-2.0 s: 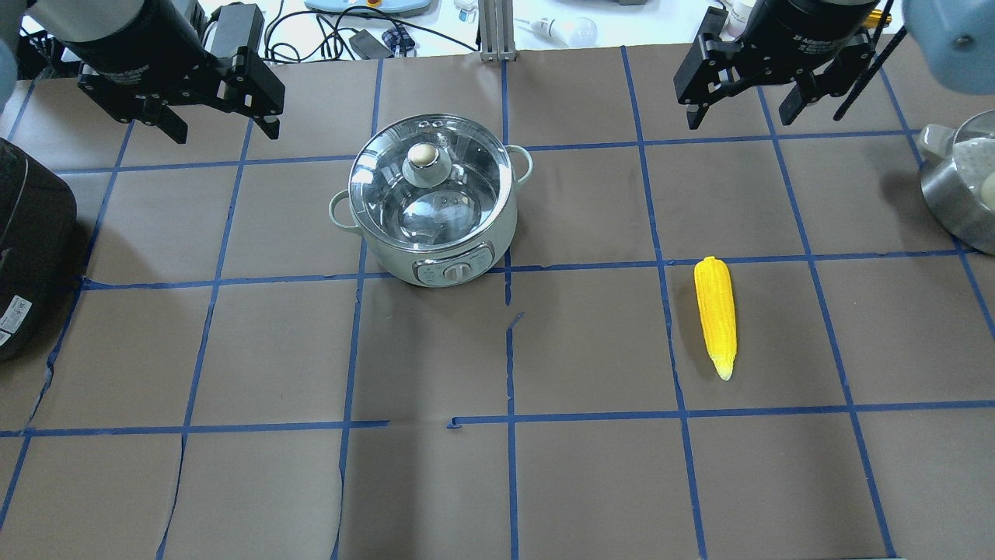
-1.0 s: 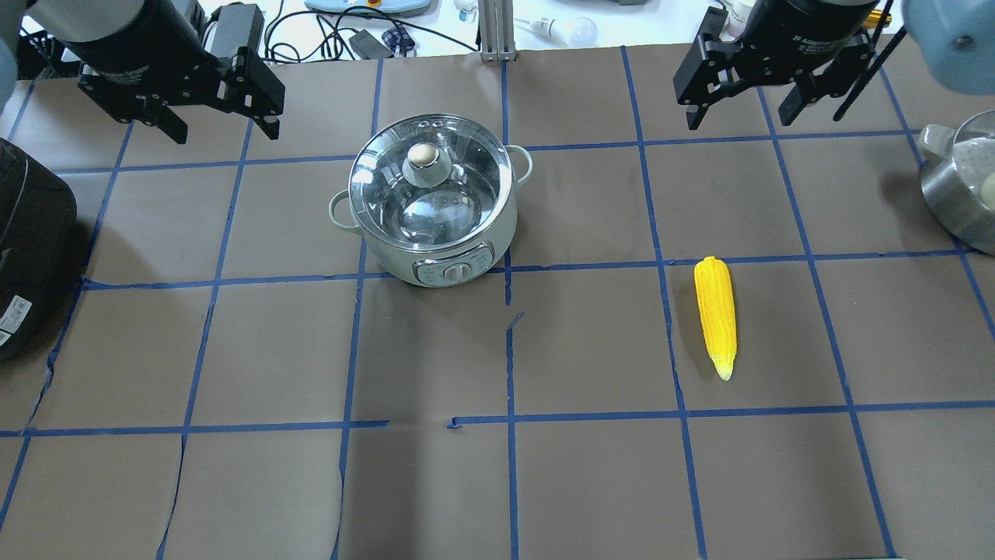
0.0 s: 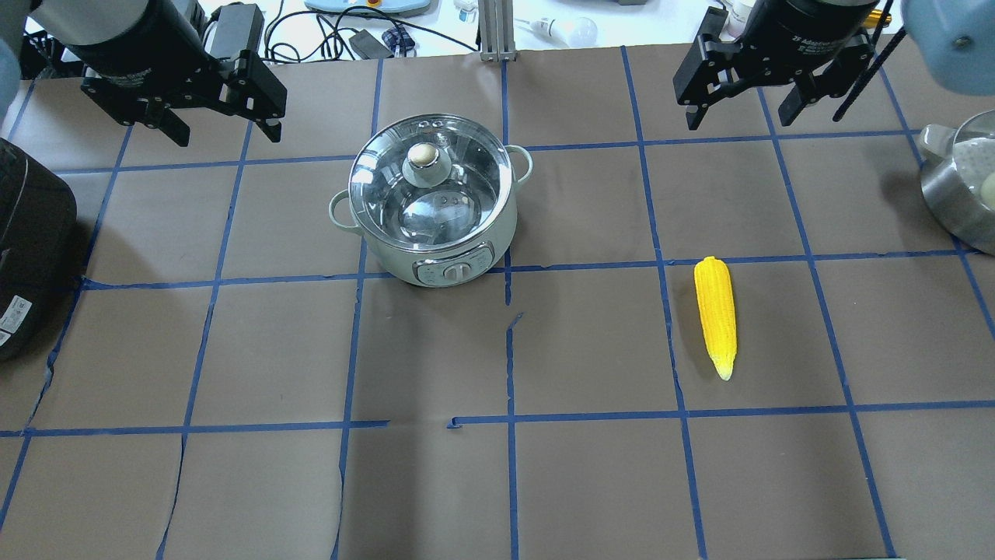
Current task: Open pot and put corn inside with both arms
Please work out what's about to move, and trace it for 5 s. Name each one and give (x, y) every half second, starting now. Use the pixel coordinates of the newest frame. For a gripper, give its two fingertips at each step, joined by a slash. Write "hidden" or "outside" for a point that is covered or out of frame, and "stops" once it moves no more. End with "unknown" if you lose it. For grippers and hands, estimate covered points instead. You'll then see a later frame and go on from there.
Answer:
glass pot lid: (431, 179) (431, 179) (431, 179) (431, 179) (431, 179) (431, 179) (431, 179) (431, 179) (426, 175) (417, 166) (366, 158)
robot's left gripper: (192, 140)/(276, 135) (189, 138)/(273, 134) (216, 119)/(298, 115) (325, 103)/(396, 107) (369, 114)/(435, 114) (405, 132)/(468, 130) (395, 146)/(456, 141) (396, 159)/(455, 153) (403, 162)/(448, 157) (407, 156)/(440, 153) (350, 127)/(384, 120)

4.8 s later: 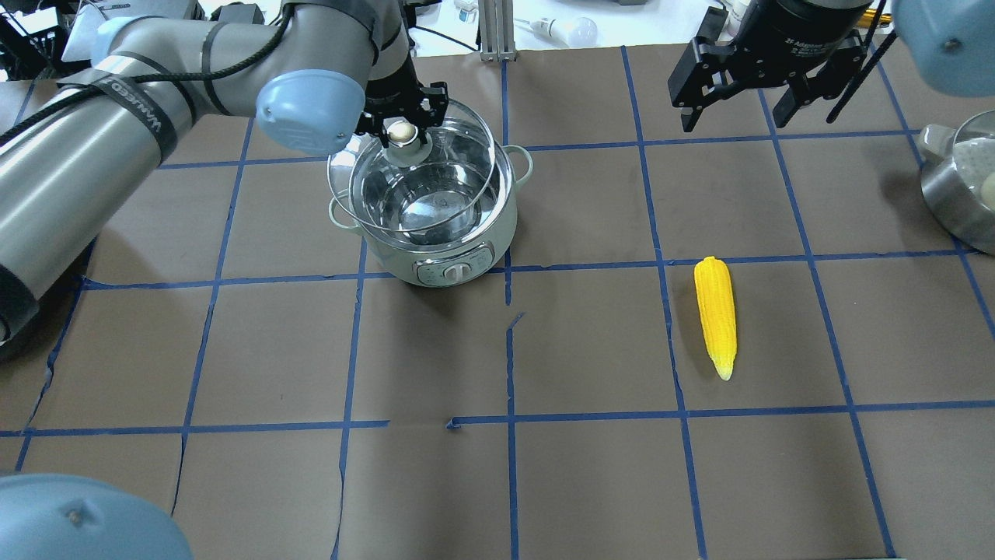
glass pot lid: (412, 162) (321, 155) (250, 181) (207, 224) (213, 247) (213, 258) stops
robot's left gripper: (388, 141)/(421, 137) (302, 123)/(337, 116) (202, 165)/(236, 160) (184, 211)/(213, 207) (191, 231)/(219, 229) (191, 244)/(219, 241) (192, 249)/(220, 246) (178, 246)/(221, 241) (184, 210)/(244, 204) (179, 164)/(256, 154) (199, 140)/(287, 132)

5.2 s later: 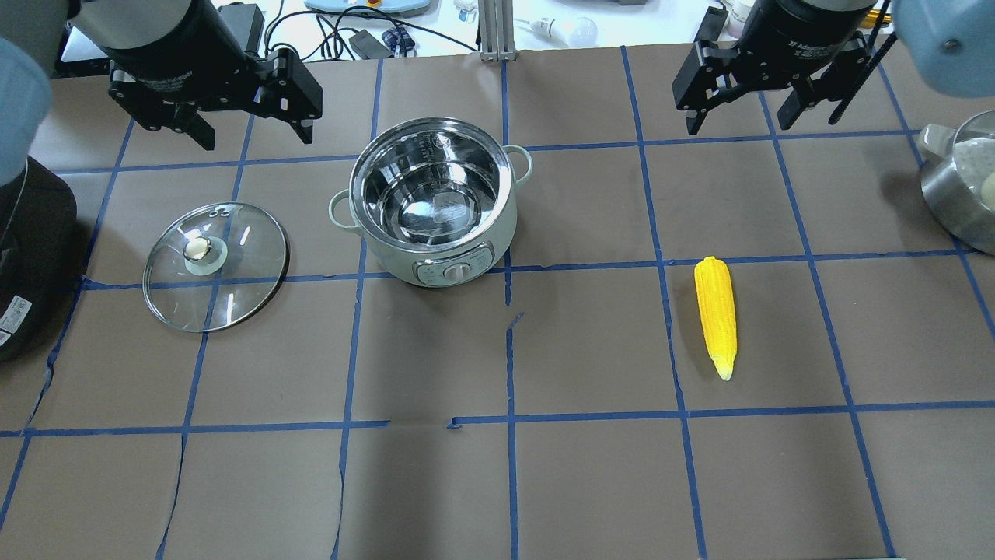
yellow corn cob: (715, 316) (715, 316) (715, 316) (715, 316) (715, 316) (716, 314) (718, 282) (677, 198) (561, 166) (469, 174) (434, 188)
robot's right gripper: (694, 127)/(779, 123) (713, 130)/(796, 129) (733, 183)/(807, 184) (707, 267)/(768, 271) (689, 295)/(744, 299) (692, 302)/(736, 305) (704, 273)/(731, 274) (671, 187)/(699, 187) (549, 138)/(572, 137) (447, 162)/(469, 164) (422, 170)/(444, 173)

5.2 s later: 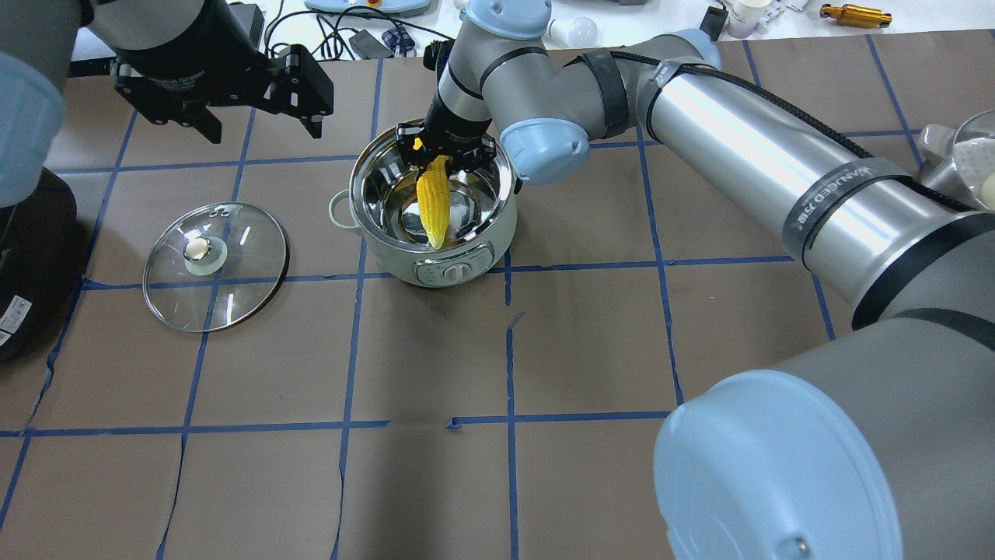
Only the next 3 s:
robot's right gripper: (422, 175)/(443, 178) (410, 174)/(457, 181) (434, 148)/(494, 159) (546, 101)/(614, 112) (670, 95)/(754, 98) (699, 102)/(787, 101) (698, 102)/(786, 101)

